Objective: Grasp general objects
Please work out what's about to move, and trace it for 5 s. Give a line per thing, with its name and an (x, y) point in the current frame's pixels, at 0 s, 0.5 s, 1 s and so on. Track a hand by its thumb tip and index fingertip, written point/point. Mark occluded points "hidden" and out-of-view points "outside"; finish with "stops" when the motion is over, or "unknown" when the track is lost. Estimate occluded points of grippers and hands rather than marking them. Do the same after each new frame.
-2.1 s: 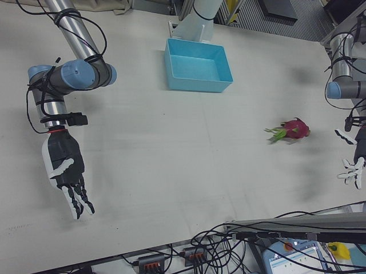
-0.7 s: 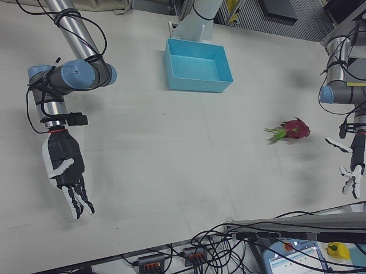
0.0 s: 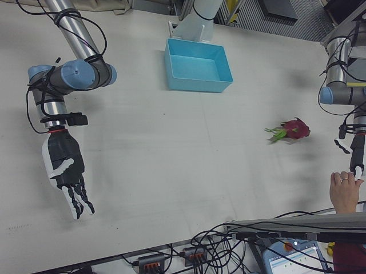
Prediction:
right robot hand: (335, 140)/(351, 180) (331, 140)/(350, 183) (326, 140)/(349, 185) (326, 124)/(352, 176) (325, 114)/(349, 162) (323, 105)/(343, 147) (321, 97)/(337, 133) (311, 102)/(328, 137) (302, 107)/(319, 141) (295, 108)/(311, 148) (292, 109)/(307, 148)
human hand: (363, 180)/(351, 173) (363, 186)/(351, 178) (364, 191)/(351, 182) outside outside outside outside outside outside outside outside

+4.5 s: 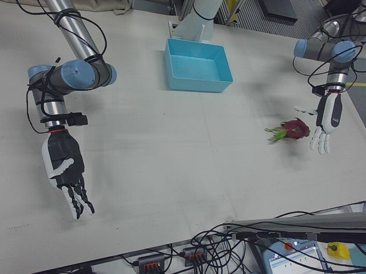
pink dragon fruit: (291, 130) (291, 130) (291, 130) (291, 130) (291, 130) (291, 130) (291, 132) (290, 131) (292, 126) (294, 121) (294, 121)
right robot hand: (295, 108)/(311, 148) (292, 109)/(307, 148) (289, 110)/(304, 149) (286, 112)/(300, 149) (284, 114)/(298, 149) (282, 117)/(297, 149) (284, 121)/(296, 149) (287, 123)/(296, 146) (290, 121)/(295, 134) (291, 118)/(296, 125) (290, 112)/(298, 125)

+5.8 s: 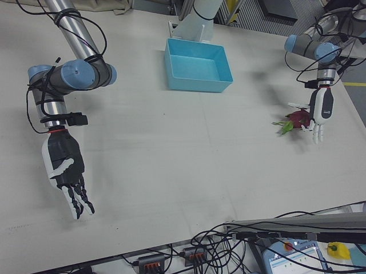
pink dragon fruit: (296, 120) (296, 120) (296, 120) (296, 120) (296, 120) (296, 120) (296, 119) (298, 115) (300, 110) (291, 105) (272, 92)
right robot hand: (288, 104)/(302, 126) (287, 105)/(300, 126) (286, 107)/(298, 127) (285, 108)/(296, 127) (287, 114)/(296, 127) (291, 113)/(296, 127) (295, 111)/(296, 126) (298, 106)/(298, 119) (301, 101)/(300, 111) (295, 94)/(297, 100) (281, 81)/(281, 85)

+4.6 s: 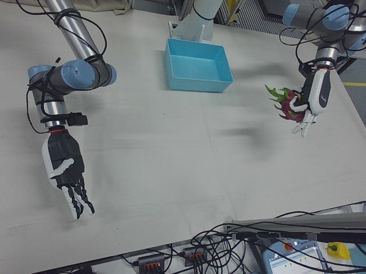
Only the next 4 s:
pink dragon fruit: (289, 104) (269, 90) (250, 72) (232, 55) (221, 46) (216, 45) (210, 49) (204, 56) (197, 63)
right robot hand: (295, 93)/(296, 98) (278, 78)/(278, 82) (258, 66)/(258, 67) (238, 53)/(238, 52) (226, 47)/(226, 45) (221, 46)/(219, 45) (220, 44)/(215, 47) (221, 41)/(213, 51) (222, 38)/(211, 55)

